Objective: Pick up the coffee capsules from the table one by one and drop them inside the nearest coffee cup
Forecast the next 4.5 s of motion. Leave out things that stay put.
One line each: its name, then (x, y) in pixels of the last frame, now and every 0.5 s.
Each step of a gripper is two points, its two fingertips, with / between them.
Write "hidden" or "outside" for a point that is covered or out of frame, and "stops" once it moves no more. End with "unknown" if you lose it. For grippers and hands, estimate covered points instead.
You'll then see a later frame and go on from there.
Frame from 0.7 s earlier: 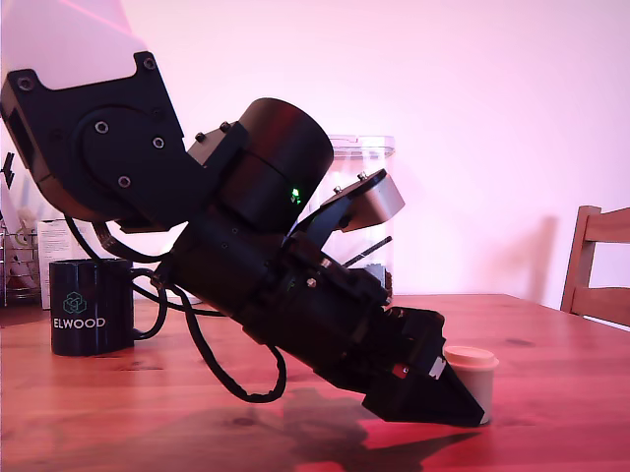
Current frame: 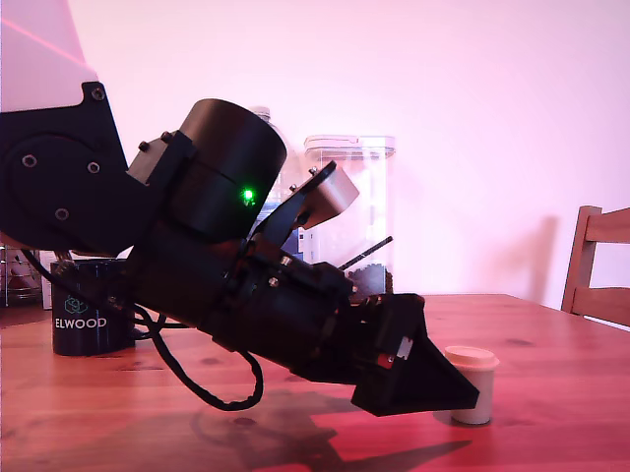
coffee capsule with peach lid: (471, 385) (471, 385) (471, 385) (469, 385) (464, 383) (462, 381) (431, 310) (358, 206) (225, 157) (94, 143)
black robot gripper: (476, 400)/(433, 366) (494, 403)/(449, 369) (512, 405)/(465, 371) (521, 407)/(478, 376) (503, 408)/(481, 388) (499, 408)/(481, 390) (466, 338)/(449, 324) (391, 230)/(376, 222) (255, 178)/(245, 174) (125, 164)/(117, 161)

